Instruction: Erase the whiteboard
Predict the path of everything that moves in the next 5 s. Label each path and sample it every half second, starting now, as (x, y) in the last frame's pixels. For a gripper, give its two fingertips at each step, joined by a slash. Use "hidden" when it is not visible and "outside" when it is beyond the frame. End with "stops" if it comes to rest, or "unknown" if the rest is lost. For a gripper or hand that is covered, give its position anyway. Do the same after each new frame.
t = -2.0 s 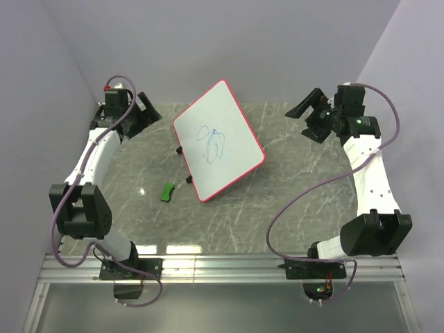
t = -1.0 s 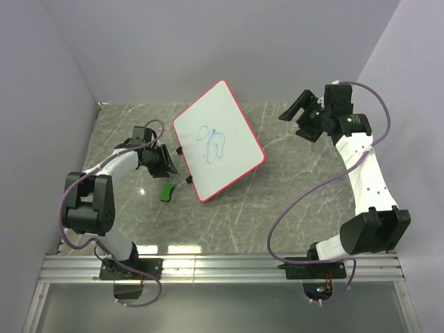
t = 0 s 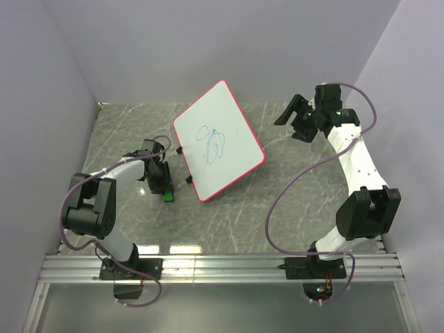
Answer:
red-framed whiteboard: (218, 141) (218, 141) (218, 141) (218, 141) (223, 137) (230, 134) (230, 134) (232, 132) (234, 130) (237, 131) (241, 132)
green eraser: (168, 192) (169, 191) (173, 176) (183, 184) (207, 184) (216, 181) (214, 184) (224, 170) (238, 153) (228, 146) (214, 133)
robot's left gripper: (165, 192)/(173, 190) (171, 190)/(171, 190) (174, 174)/(174, 174) (185, 183)/(185, 182) (209, 182)/(209, 182) (220, 180)/(220, 180) (216, 184)/(217, 184) (219, 153)/(220, 153) (239, 143)/(240, 143) (232, 148)/(233, 148) (212, 129)/(213, 129)
robot's right gripper: (276, 123)/(293, 135) (245, 103)/(263, 109) (241, 129)/(260, 133) (248, 127)/(269, 131) (267, 144)/(289, 151) (263, 151)/(278, 161) (261, 144)/(271, 153) (261, 141)/(261, 141) (262, 140)/(262, 140) (263, 144)/(264, 145) (267, 153)/(267, 153)

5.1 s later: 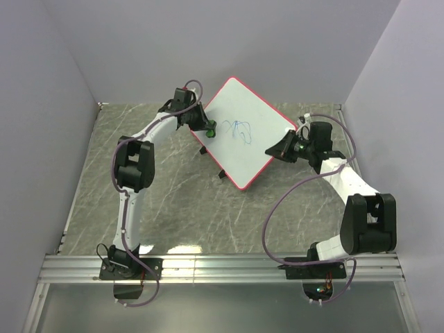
red-framed whiteboard: (242, 132) (241, 131) (238, 129) (236, 127) (235, 126) (234, 126) (234, 125) (234, 125) (234, 125) (231, 126) (231, 130)
green eraser: (211, 129) (219, 125) (227, 119) (215, 113) (236, 118) (237, 129) (231, 135) (242, 130) (254, 115) (228, 103) (220, 114)
robot's left gripper: (213, 128)/(213, 128) (241, 134)/(241, 133) (242, 128)/(242, 128) (207, 114)/(208, 114) (249, 118)/(250, 118) (239, 128)/(239, 128) (227, 138)/(227, 138) (247, 134)/(247, 134) (255, 114)/(255, 114) (229, 104)/(229, 103) (220, 114)/(220, 114)
robot's right gripper: (267, 153)/(267, 153) (264, 151)/(264, 152) (261, 151)/(262, 152) (256, 148)/(257, 149) (255, 148)/(256, 149) (255, 149)/(256, 149) (255, 149)/(256, 149) (255, 148)/(256, 149) (254, 149)/(256, 150) (251, 160)/(252, 161) (244, 206)/(244, 206)

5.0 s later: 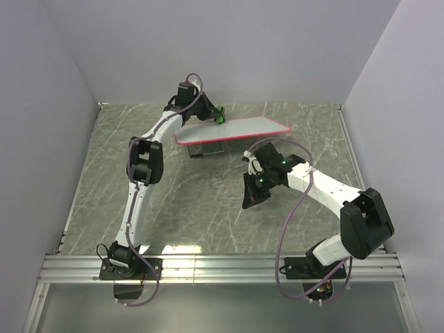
red-framed whiteboard: (231, 130) (220, 138) stops
green eraser: (220, 115) (215, 122) (205, 123) (196, 120) (171, 116) (140, 135) (137, 175) (132, 178) stops
robot's left gripper: (221, 114)/(221, 114) (215, 121)/(215, 121) (206, 123)/(206, 122) (194, 122)/(195, 122) (179, 110)/(179, 110) (136, 132)/(136, 132) (128, 174)/(148, 162) (130, 122)/(146, 111) (149, 97)/(163, 84) (166, 108)/(180, 95) (172, 108)/(186, 93)
robot's right gripper: (244, 206)/(244, 206) (235, 191)/(242, 191) (227, 176)/(237, 176) (226, 171)/(238, 171) (223, 158)/(238, 158) (230, 139)/(246, 140) (236, 115)/(258, 117) (248, 117)/(270, 120) (247, 127)/(269, 130) (248, 129)/(271, 131) (250, 132)/(272, 134)

